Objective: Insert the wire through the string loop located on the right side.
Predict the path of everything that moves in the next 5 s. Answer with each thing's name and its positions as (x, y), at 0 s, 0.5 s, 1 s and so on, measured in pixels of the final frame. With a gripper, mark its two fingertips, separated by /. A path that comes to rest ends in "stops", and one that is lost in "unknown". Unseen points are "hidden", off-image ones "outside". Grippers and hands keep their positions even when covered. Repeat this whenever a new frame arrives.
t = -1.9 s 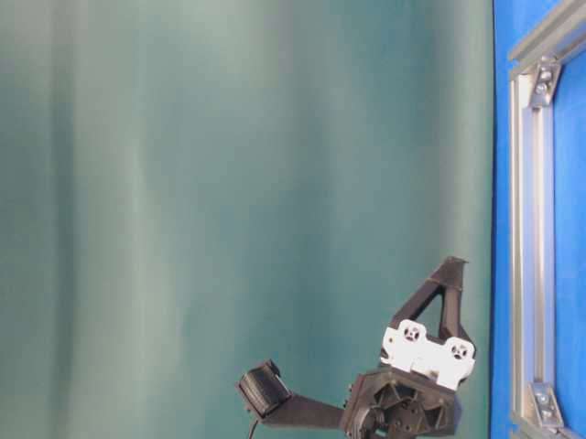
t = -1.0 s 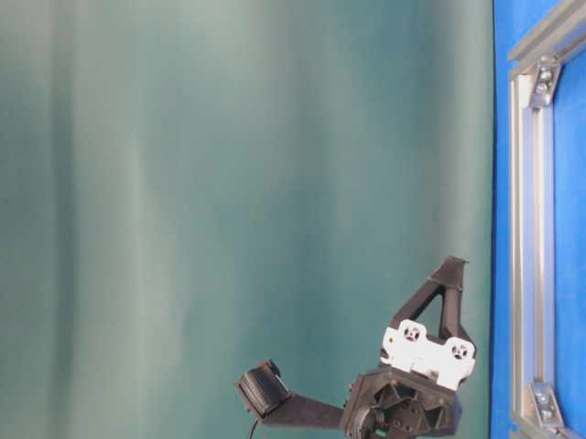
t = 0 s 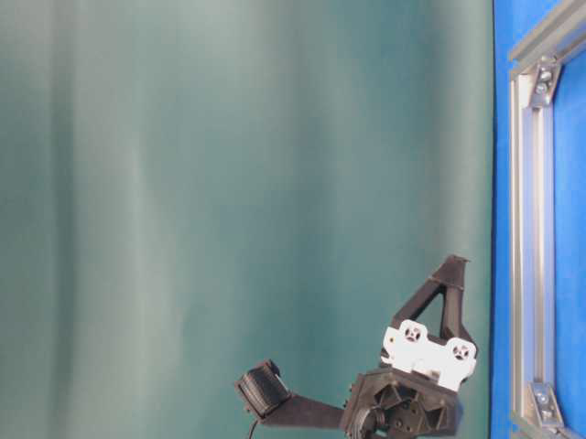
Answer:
left gripper: (463, 258)/(460, 256) (510, 253)/(504, 250) (556, 249)/(549, 247) (582, 207)/(575, 204) (580, 91)/(573, 88) (584, 27)/(581, 25) outside outside outside outside outside

